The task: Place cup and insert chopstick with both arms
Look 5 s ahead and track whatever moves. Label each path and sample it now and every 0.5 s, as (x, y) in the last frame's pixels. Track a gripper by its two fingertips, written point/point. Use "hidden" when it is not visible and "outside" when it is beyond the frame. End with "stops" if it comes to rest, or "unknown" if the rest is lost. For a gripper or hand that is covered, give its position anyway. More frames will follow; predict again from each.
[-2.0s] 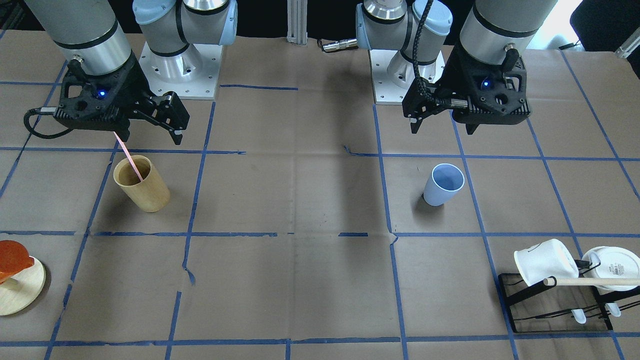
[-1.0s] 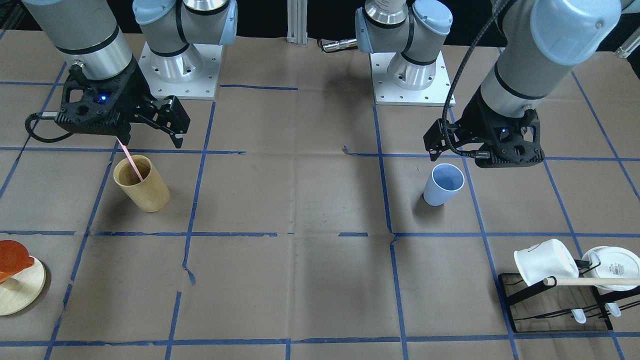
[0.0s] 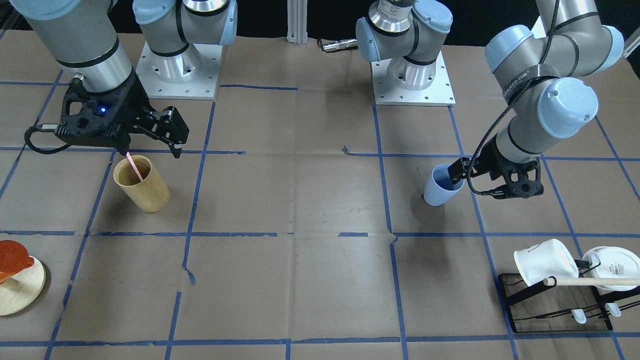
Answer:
light blue cup: (443, 185) (443, 185) (441, 186) (433, 192) (398, 201) (338, 213) (300, 217) stops
robot's left gripper: (487, 177)/(452, 181) (478, 182)/(447, 185) (467, 184)/(455, 184) (460, 184)/(459, 184) (418, 189)/(417, 190) (349, 202)/(347, 203) (316, 208)/(314, 208) (313, 212)/(311, 213) (331, 206)/(302, 211) (385, 187)/(341, 185) (430, 152)/(383, 150)
robot's right gripper: (177, 155)/(128, 152) (177, 156)/(128, 153) (178, 158)/(129, 155) (177, 160)/(128, 158) (176, 161)/(126, 160) (171, 151)/(121, 161) (150, 138)/(105, 152) (147, 130)/(105, 144) (147, 128)/(106, 142) (145, 131)/(106, 143) (138, 136)/(107, 145)

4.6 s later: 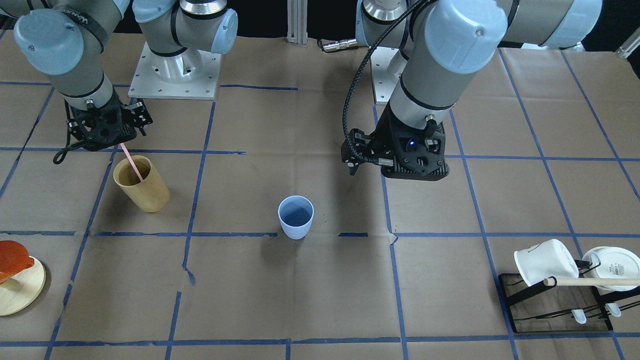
pink chopstick: (134, 167) (133, 167) (132, 167) (124, 160) (111, 149) (106, 143) (123, 147) (182, 161) (240, 175) (255, 172) (266, 167)
robot's left gripper: (396, 177)/(351, 174) (442, 149)/(395, 148) (456, 141)/(408, 143) (455, 138)/(408, 140) (457, 134)/(409, 136) stops
robot's right gripper: (143, 132)/(105, 143) (135, 137)/(111, 144) (124, 141)/(120, 143) (116, 141)/(113, 142) (103, 128)/(98, 129) (81, 98)/(76, 99) (99, 105)/(94, 106) (168, 118)/(164, 120) (221, 142)/(217, 144) (239, 140)/(236, 142) (253, 136)/(250, 138)

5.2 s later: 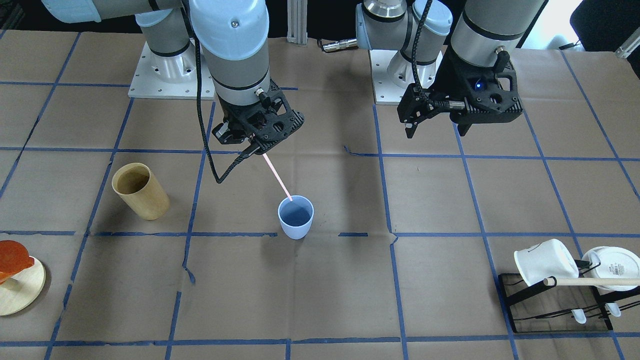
pink chopstick: (270, 165) (274, 166) (278, 167) (279, 178) (280, 189) (282, 194) stops
robot's right gripper: (255, 136)/(252, 139) (262, 135)/(259, 137) (264, 141)/(261, 143) (269, 158)/(266, 160) (271, 161)/(265, 166) (282, 156)/(250, 178) (249, 161)/(201, 177) (217, 109)/(166, 117) (196, 100)/(148, 104) (176, 107)/(127, 109) (166, 111)/(114, 110)

